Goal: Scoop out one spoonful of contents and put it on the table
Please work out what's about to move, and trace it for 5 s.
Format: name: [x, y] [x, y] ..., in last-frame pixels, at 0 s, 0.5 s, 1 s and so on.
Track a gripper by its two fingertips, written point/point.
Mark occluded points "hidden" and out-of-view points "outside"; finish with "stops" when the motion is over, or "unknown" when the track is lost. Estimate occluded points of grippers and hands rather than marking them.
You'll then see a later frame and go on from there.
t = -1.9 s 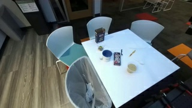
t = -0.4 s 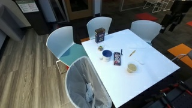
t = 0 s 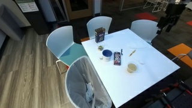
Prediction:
gripper: [166, 32]/[158, 34] [154, 38]/[146, 40] [140, 50]/[134, 53] [138, 51]/[132, 55] [137, 55]/[132, 59] [136, 57]/[132, 61] [135, 57]/[133, 59] [134, 58]/[134, 59] [136, 58]/[135, 59] [137, 57]/[134, 60] [138, 57]/[134, 61]

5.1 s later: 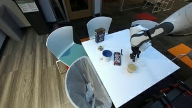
white plastic spoon: [140, 62] [140, 63] [140, 63] [141, 60] [141, 56] [138, 53] [135, 56] [133, 57] [131, 57] [129, 59] [127, 60]
gripper: [138, 58]/[134, 61] [136, 60]/[135, 61] [137, 60]/[136, 61] [138, 57]/[138, 58] [140, 52]/[139, 52] [137, 48]/[137, 49] [133, 54]/[132, 55] [132, 54]/[131, 55] [130, 52]/[130, 52] [128, 55]/[127, 56] [126, 57]/[125, 58]

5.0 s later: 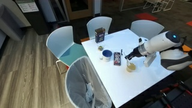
white plastic spoon: [127, 60] [127, 61] [127, 62] [127, 63] [127, 65] [129, 66] [130, 66] stops
clear plastic cup of tan grains: [131, 67] [131, 67] [131, 68] [130, 68] [131, 69] [132, 70] stops
gripper: [126, 57]/[125, 58] [126, 58]/[125, 59] [126, 61]/[126, 62] [126, 62]/[126, 63] [126, 63]/[126, 63] [129, 64]/[128, 64] [129, 63]/[128, 64] [129, 63]/[128, 64] [129, 63]/[128, 64] [129, 63]/[129, 64] [130, 63]/[129, 63]

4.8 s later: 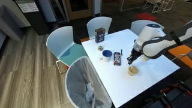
white plastic spoon: [131, 66] [131, 66] [132, 65] [132, 64] [132, 63] [134, 63] [136, 64] [139, 64] [141, 64] [142, 66] [142, 67]
gripper: [130, 63]/[129, 64] [130, 62]/[130, 62] [130, 61]/[129, 62] [129, 60]/[128, 61] [130, 59]/[129, 60] [131, 59]/[131, 59] [134, 59]/[134, 60] [136, 59]/[135, 59] [139, 59]/[138, 60] [141, 61]/[140, 61] [141, 63]/[140, 63]

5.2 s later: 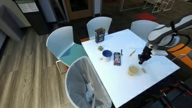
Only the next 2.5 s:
gripper: [141, 64]/[140, 64] [141, 64]/[140, 64] [141, 65]/[140, 65] [141, 65]/[139, 65] [143, 64]/[137, 64] [149, 62]/[140, 62]

